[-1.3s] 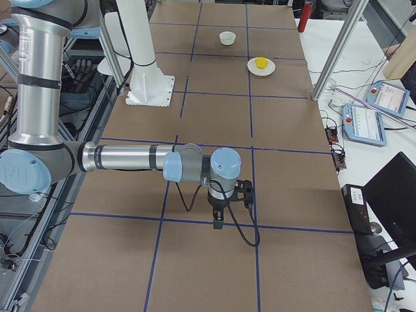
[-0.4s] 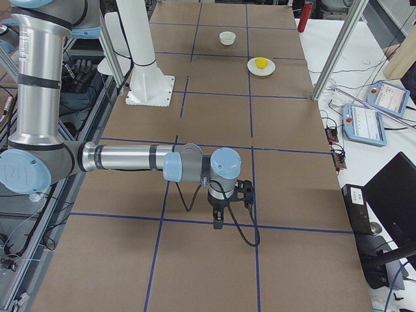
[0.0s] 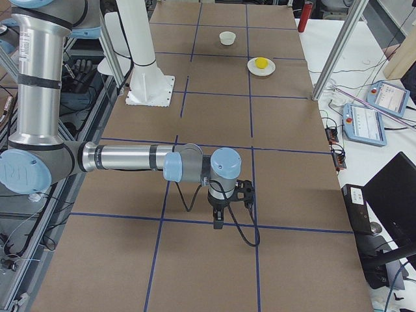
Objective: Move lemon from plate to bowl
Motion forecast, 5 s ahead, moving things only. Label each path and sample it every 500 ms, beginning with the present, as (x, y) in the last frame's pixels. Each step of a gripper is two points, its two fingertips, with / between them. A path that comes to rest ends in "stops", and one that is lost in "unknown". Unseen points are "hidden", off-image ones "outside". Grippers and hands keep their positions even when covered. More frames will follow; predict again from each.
yellow lemon: (261, 63) (261, 63) (261, 63) (261, 63) (261, 63) (262, 63) (263, 63) (264, 58) (252, 50) (239, 42) (228, 35)
right gripper: outside outside outside (256, 56)/(264, 50) (257, 63)/(265, 56) (258, 66)/(266, 61) (258, 68)/(265, 62) (260, 63)/(265, 58) (248, 55)/(253, 50) (235, 46)/(241, 42) (224, 38)/(229, 34)

